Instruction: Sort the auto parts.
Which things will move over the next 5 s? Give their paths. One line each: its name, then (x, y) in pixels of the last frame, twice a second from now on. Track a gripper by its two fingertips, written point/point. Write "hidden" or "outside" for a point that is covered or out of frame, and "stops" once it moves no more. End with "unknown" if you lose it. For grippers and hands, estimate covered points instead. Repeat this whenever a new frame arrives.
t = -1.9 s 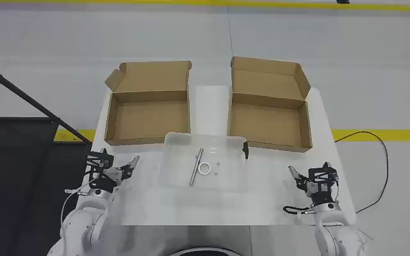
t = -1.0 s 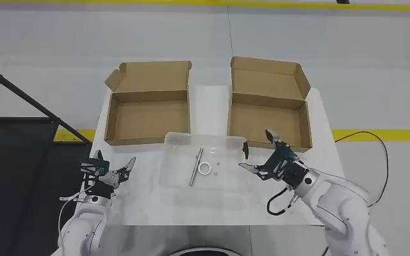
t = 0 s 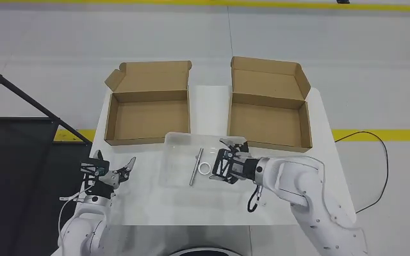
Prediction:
small white plastic clip: hidden hidden hidden hidden (213, 138) (214, 136) (219, 131) (237, 118) (256, 104) hidden hidden
robot's right gripper: (210, 179)/(223, 137) (213, 171)/(220, 147) (215, 168)/(220, 152) (218, 161)/(218, 160) (213, 142)/(213, 142) (217, 134)/(217, 134) (220, 124)/(221, 124) (267, 88)/(268, 87) (270, 87)/(270, 87) (257, 111)/(257, 111) (253, 113)/(253, 112)

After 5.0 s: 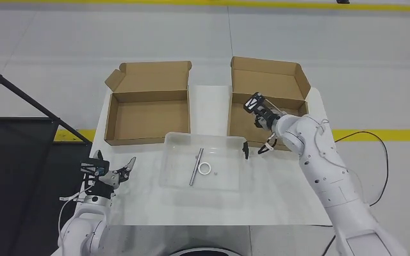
robot's right gripper: (253, 113)/(253, 112) (259, 116)/(259, 116) (252, 118)/(261, 112) (246, 110)/(265, 98) (234, 130)/(255, 100) (226, 156)/(243, 117) (217, 169)/(229, 128) (213, 174)/(217, 148) (214, 178)/(217, 161) (214, 179)/(215, 166) (215, 172)/(215, 171)

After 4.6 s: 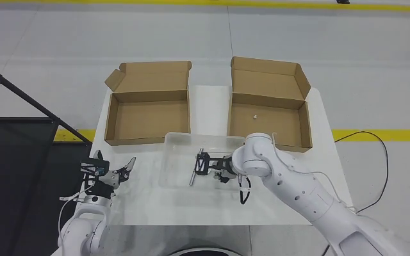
small white plastic clip: (215, 173) hidden hidden (237, 118) (257, 108) (274, 115) hidden hidden (267, 127) hidden hidden
robot's right gripper: (214, 179)/(216, 166) (215, 170)/(215, 170) (215, 145)/(215, 145) (237, 118)/(237, 117) (257, 107)/(257, 107) (274, 115)/(274, 115) (269, 124)/(269, 124) (265, 128)/(267, 126) (259, 125)/(271, 114) (231, 139)/(244, 107) (211, 170)/(215, 125)

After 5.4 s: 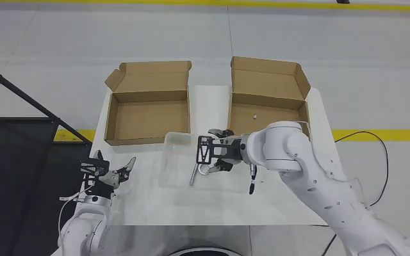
white ring: (204, 168) (204, 168) (204, 168) (204, 168) (203, 168) (199, 155) (195, 141) (186, 133) (176, 125) (167, 118) hidden
metal rod: (197, 167) (197, 167) (197, 167) (196, 167) (194, 166) (191, 165) (188, 164) (192, 166) (196, 167) stops
robot's right gripper: (209, 173)/(213, 129) (202, 171)/(206, 137) (200, 171)/(204, 153) (202, 168)/(206, 155) (204, 164)/(204, 163) (201, 149)/(201, 149) (194, 135)/(195, 135) (194, 136)/(194, 135) (180, 123)/(180, 122) (169, 113)/(170, 113) (172, 112)/(172, 112)

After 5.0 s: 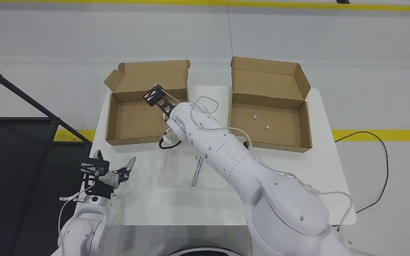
robot's left gripper: (95, 151)/(137, 159) (95, 151)/(137, 159) (95, 151)/(137, 159) (95, 139)/(137, 152) (110, 128)/(148, 150) (111, 128)/(149, 150) (111, 128)/(149, 150) (111, 128)/(149, 150) (111, 128)/(149, 150) (129, 131)/(164, 159) (149, 141)/(184, 170)
robot's right gripper: (172, 112)/(172, 112) (169, 117)/(178, 109) (159, 109)/(172, 95) (155, 106)/(167, 85) (172, 109)/(184, 77) (173, 110)/(186, 75) (173, 110)/(186, 75) (175, 103)/(189, 64) (194, 120)/(211, 77) (233, 142)/(259, 96) (233, 142)/(260, 96)

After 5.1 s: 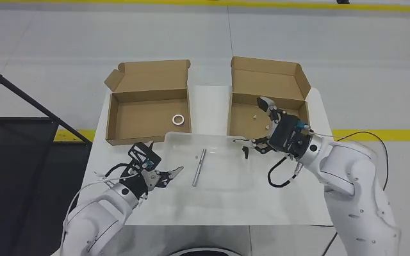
metal rod: (199, 168) (199, 168) (199, 168) (199, 168) (199, 168) (199, 168) (199, 168) (199, 168) (199, 168) (197, 163) (199, 154)
robot's left gripper: (149, 141)/(184, 170) (158, 139)/(192, 165) (183, 138)/(214, 163) (185, 138)/(216, 162) (186, 149)/(214, 169) (188, 154)/(211, 167) (194, 159)/(209, 167) (195, 162)/(206, 169) (199, 166)/(202, 167) (199, 161)/(200, 161) (201, 150)/(201, 151)

